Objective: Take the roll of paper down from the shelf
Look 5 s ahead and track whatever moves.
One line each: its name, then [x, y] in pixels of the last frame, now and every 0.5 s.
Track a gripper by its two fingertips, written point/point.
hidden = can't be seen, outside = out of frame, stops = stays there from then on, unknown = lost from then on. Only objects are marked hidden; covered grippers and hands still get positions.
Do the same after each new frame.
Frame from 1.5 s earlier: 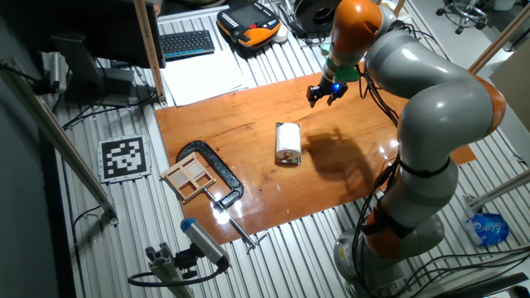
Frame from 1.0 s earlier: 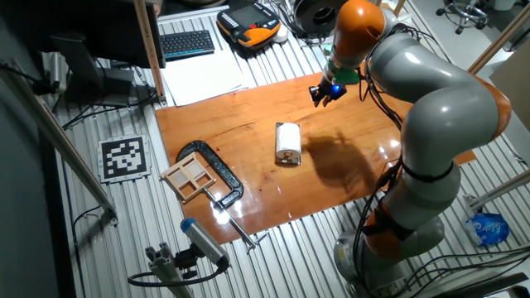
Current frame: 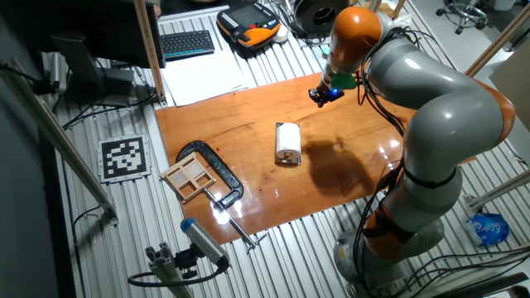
gripper: [319, 107]/[319, 107] [319, 106]/[319, 106] [319, 106]/[319, 106] [318, 106]/[320, 106] [304, 114]/[312, 114] [291, 119]/[299, 120] [275, 123]/[288, 125] [275, 125]/[294, 128] [279, 124]/[301, 128] stops

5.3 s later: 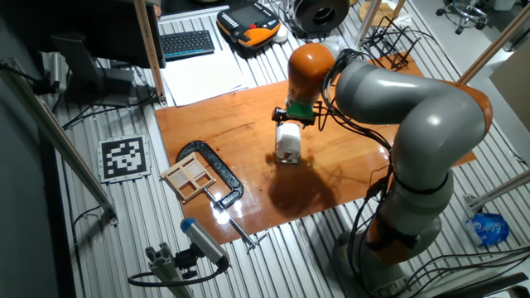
white paper roll: [288, 142] [288, 142] [288, 142] [288, 142] [287, 142] [286, 140] [284, 135] [283, 128] [285, 120] [289, 113] [292, 109]
gripper: [279, 125]/[301, 128] [278, 129]/[300, 132] [276, 131]/[297, 134] [274, 136]/[296, 137] [275, 138]/[294, 138] [277, 137]/[291, 136] [275, 131]/[290, 131] [275, 125]/[289, 124] [276, 116]/[290, 116] [280, 109]/[293, 109] [285, 103]/[297, 102]

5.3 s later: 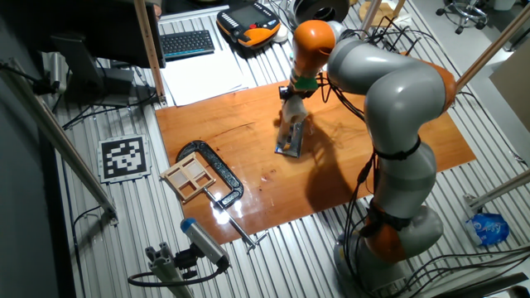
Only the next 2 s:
white paper roll: [294, 108] [294, 108] [297, 106] [305, 101] [311, 100]
gripper: [285, 103]/[297, 102] [285, 103]/[297, 103] [289, 100]/[301, 99] [296, 96]/[307, 94] [302, 98]/[313, 95]

